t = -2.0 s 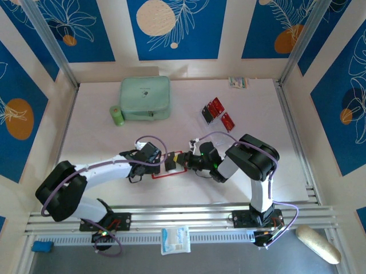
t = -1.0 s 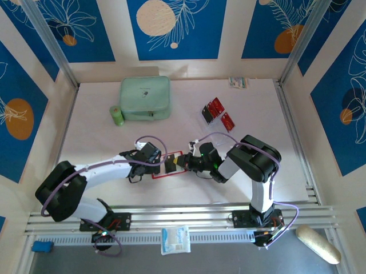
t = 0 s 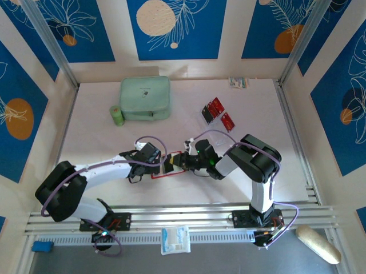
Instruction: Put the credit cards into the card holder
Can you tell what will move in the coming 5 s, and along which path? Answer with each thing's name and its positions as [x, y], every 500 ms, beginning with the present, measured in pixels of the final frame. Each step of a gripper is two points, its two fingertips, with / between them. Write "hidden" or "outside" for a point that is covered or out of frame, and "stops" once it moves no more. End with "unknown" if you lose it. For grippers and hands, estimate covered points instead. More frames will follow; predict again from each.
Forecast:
black credit card: [168, 164] [167, 164] [166, 165] [165, 165] [163, 166] [162, 166] [160, 166] stops
robot's left gripper: [133, 165]/[153, 165] [132, 165]/[152, 165] [130, 166]/[151, 166] [130, 166]/[151, 166] [127, 165]/[148, 164] [126, 169]/[146, 167] [126, 169]/[146, 167] [126, 169]/[146, 167] [126, 169]/[146, 167] [126, 168]/[146, 167] [126, 157]/[147, 154]
robot's right gripper: [171, 161]/[173, 162] [175, 154]/[178, 155] [173, 162]/[174, 162] [164, 164]/[165, 164] [166, 161]/[167, 161] [168, 160]/[168, 160] [163, 162]/[163, 162] [165, 159]/[165, 159] [165, 164]/[166, 164] [165, 164]/[165, 164] [167, 153]/[169, 152]

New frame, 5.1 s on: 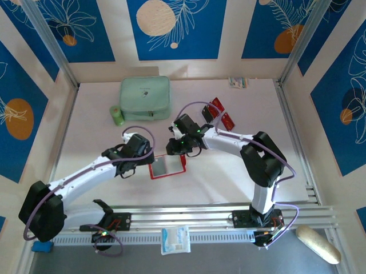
robot's left gripper: [127, 157]/[147, 154] [134, 157]/[154, 154] [140, 159]/[159, 157] [142, 161]/[162, 159] [145, 161]/[165, 160] [148, 163]/[167, 161] [146, 164]/[166, 163] [145, 165]/[165, 164] [145, 162]/[165, 160] [149, 162]/[169, 162] [149, 163]/[169, 163]
robot's right gripper: [169, 153]/[171, 152] [174, 155]/[176, 155] [176, 156]/[177, 156] [176, 158]/[177, 157] [172, 158]/[173, 158] [171, 158]/[171, 158] [171, 156]/[176, 157] [171, 156]/[176, 156] [176, 154]/[177, 154] [178, 154]/[178, 154] [174, 157]/[174, 157]

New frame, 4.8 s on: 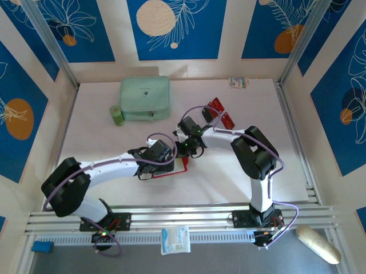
robot's left gripper: [149, 163]/[169, 163] [150, 162]/[170, 162] [149, 164]/[169, 164] [146, 165]/[166, 166] [144, 165]/[164, 165] [138, 162]/[159, 161] [132, 161]/[153, 159] [131, 162]/[152, 160] [136, 161]/[157, 160] [144, 156]/[165, 156] [135, 164]/[155, 164]
robot's right gripper: [175, 156]/[175, 156] [174, 157]/[174, 157] [173, 156]/[174, 156] [174, 154]/[180, 154] [171, 155]/[176, 156] [160, 156]/[167, 157] [152, 159]/[160, 160] [153, 157]/[161, 159] [161, 141]/[169, 144] [183, 126]/[190, 127] [197, 116]/[205, 115]

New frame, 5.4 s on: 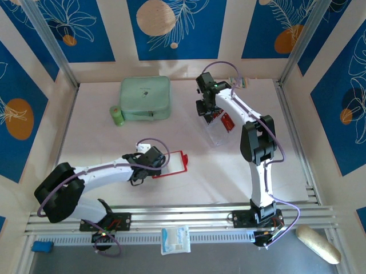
black credit card: [208, 115] [208, 115] [206, 114] [204, 113] [190, 116] [172, 149] [166, 156] [165, 162] [166, 161] [172, 153] [171, 155]
robot's right gripper: [203, 113]/[211, 111] [206, 114]/[212, 111] [207, 114]/[208, 113] [206, 111]/[206, 111] [191, 113]/[192, 112] [175, 148]/[176, 148] [170, 154]/[171, 154] [169, 159]/[169, 159] [169, 158]/[169, 158] [177, 150]/[177, 150] [173, 153]/[174, 153]

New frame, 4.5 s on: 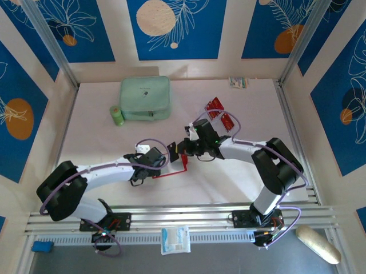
black credit card: [173, 152] [171, 155] [170, 158] [170, 158] [170, 159] [169, 159] [169, 159] [169, 159] [169, 161] stops
robot's right gripper: [177, 150]/[177, 150] [173, 153]/[174, 153] [175, 156]/[175, 156] [174, 156]/[174, 156] [174, 157]/[174, 157] [174, 157]/[174, 157] [174, 157]/[174, 158] [173, 157]/[173, 157] [173, 158]/[173, 158] [175, 161]/[175, 161] [174, 162]/[175, 162]

